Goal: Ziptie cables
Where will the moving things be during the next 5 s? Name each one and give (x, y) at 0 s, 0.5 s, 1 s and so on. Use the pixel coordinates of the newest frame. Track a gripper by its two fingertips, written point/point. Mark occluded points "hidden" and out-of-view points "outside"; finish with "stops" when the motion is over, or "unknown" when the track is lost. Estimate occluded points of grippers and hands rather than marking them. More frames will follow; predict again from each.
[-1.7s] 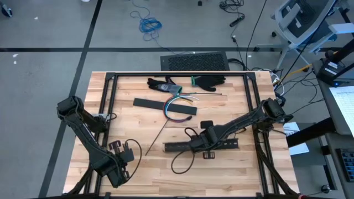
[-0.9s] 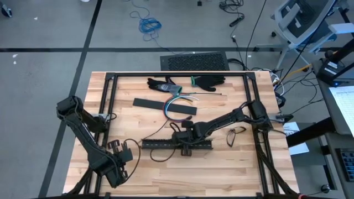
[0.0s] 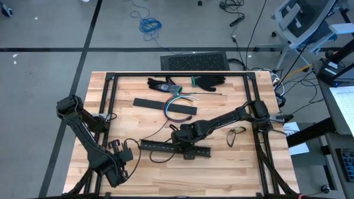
multicolored cable bundle: (180, 108) (180, 108) (180, 108) (180, 108) (180, 109) (181, 108) (184, 104) (186, 100) (189, 105) (191, 113) (191, 113)
robot's left gripper: (125, 159)/(125, 159) (131, 155)/(131, 155) (148, 120)/(148, 120) (154, 112)/(154, 112) (154, 113)/(154, 113) (154, 107)/(154, 107) (153, 91)/(153, 91) (163, 81)/(163, 81) (165, 58)/(165, 58) (155, 65)/(155, 65) (149, 66)/(149, 66)
robot's right gripper: (183, 150)/(182, 143) (195, 132)/(195, 126) (190, 123)/(190, 116) (186, 122)/(187, 115) (189, 124)/(189, 118) (188, 122)/(188, 121) (194, 121)/(194, 121) (191, 107)/(191, 107) (192, 100)/(192, 100) (193, 126)/(193, 123) (195, 137)/(196, 129)

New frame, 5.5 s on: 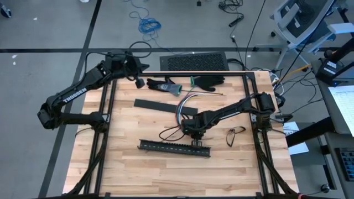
multicolored cable bundle: (191, 113) (192, 106) (192, 98) (191, 91) (190, 83) (190, 73) (186, 83) (176, 107) (162, 123) (141, 127) (123, 135)
black zip tie: (201, 92) (201, 92) (200, 96) (199, 103) (198, 109) stops
robot's left gripper: (149, 66)/(149, 66) (146, 63)/(146, 63) (168, 73)/(168, 73) (180, 79)/(180, 79) (158, 52)/(158, 52) (167, 76)/(167, 76) (167, 78)/(167, 78) (148, 64)/(148, 64) (148, 77)/(148, 77) (147, 81)/(147, 81) (142, 75)/(142, 75)
robot's right gripper: (196, 135)/(196, 134) (198, 125)/(198, 125) (193, 118)/(193, 118) (189, 117)/(189, 117) (193, 89)/(193, 89) (193, 70)/(193, 70) (188, 87)/(188, 87) (182, 114)/(182, 114) (167, 135)/(167, 135) (146, 137)/(146, 137) (128, 138)/(128, 138)

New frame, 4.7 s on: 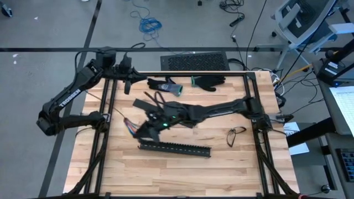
multicolored cable bundle: (133, 129) (125, 138) (134, 142) (139, 144) (139, 143) (145, 141) stops
robot's left gripper: (146, 78)/(146, 78) (140, 77)/(140, 77) (140, 78)/(140, 78) (140, 78)/(140, 78) (138, 87)/(138, 87) (138, 88)/(138, 88) (138, 88)/(138, 88) (135, 88)/(135, 88) stops
robot's right gripper: (134, 134)/(134, 134) (138, 143)/(138, 143) (158, 152)/(158, 151) (157, 153)/(157, 152) (160, 157)/(160, 157) (170, 146)/(170, 145) (170, 140)/(171, 137) (174, 137)/(176, 133) (162, 141)/(167, 140) (169, 149)/(174, 148) (167, 147)/(172, 146)

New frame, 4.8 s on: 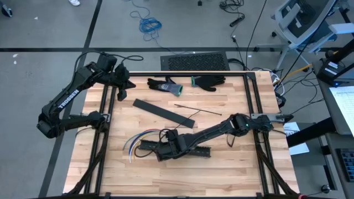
black slotted cable duct: (174, 148) (174, 148) (175, 148) (175, 149) (176, 149) (177, 149) (177, 149) (177, 149) (177, 148) (178, 145) (180, 142)
multicolored cable bundle: (147, 142) (147, 142) (147, 142) (146, 142) (146, 141) (148, 139) (150, 137) (151, 135) (154, 132) (158, 124) (162, 120)
robot's left gripper: (135, 87)/(135, 87) (135, 86)/(135, 86) (135, 86)/(135, 86) (140, 89)/(140, 89) (145, 107)/(142, 111) (150, 119)/(148, 124) (150, 127)/(147, 129) (150, 126)/(147, 130) (151, 131)/(146, 134) (160, 123)/(158, 125) (160, 124)/(159, 124)
robot's right gripper: (167, 146)/(171, 146) (168, 146)/(172, 145) (171, 145)/(171, 145) (169, 142)/(170, 142) (173, 136)/(174, 136) (172, 130)/(172, 130) (170, 129)/(170, 128) (167, 127)/(167, 126) (170, 116)/(170, 116) (175, 110)/(175, 109) (181, 104)/(182, 104)

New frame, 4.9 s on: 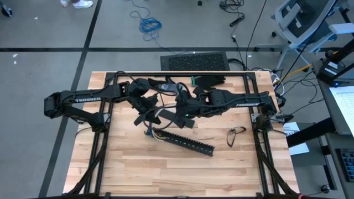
multicolored cable bundle: (162, 120) (162, 118) (162, 116) (163, 114) (164, 116) (167, 121) (170, 126) (172, 130) (173, 133) (172, 135) (170, 135)
robot's left gripper: (160, 124)/(159, 124) (158, 124)/(158, 124) (155, 123)/(155, 123) (154, 116)/(154, 117) (153, 115)/(153, 115) (152, 119)/(152, 119) (156, 128)/(156, 128) (158, 127)/(158, 127) (159, 131)/(158, 131) (158, 133)/(158, 134) (158, 130)/(158, 131)
robot's right gripper: (180, 105)/(180, 105) (186, 104)/(187, 104) (189, 103)/(190, 103) (193, 107)/(194, 107) (195, 121)/(196, 121) (199, 135)/(199, 135) (204, 140)/(204, 140) (206, 147)/(206, 147) (208, 151)/(208, 151) stops

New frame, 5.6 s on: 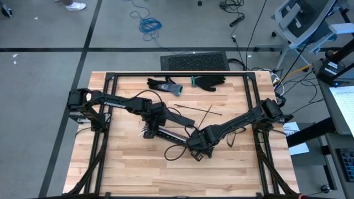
robot's left gripper: (158, 130)/(158, 130) (157, 130)/(156, 130) (156, 130)/(156, 131) (157, 130)/(156, 133) (153, 129)/(152, 134) (153, 128)/(151, 134) (157, 120)/(155, 126) (162, 125)/(162, 126) (162, 129)/(162, 129) (160, 133)/(160, 133) (162, 116)/(162, 116)
robot's right gripper: (206, 150)/(206, 150) (205, 152)/(206, 150) (203, 154)/(207, 149) (201, 154)/(205, 149) (201, 153)/(204, 148) (202, 150)/(205, 145) (199, 139)/(202, 134) (201, 134)/(202, 133) (206, 134)/(206, 134) stops

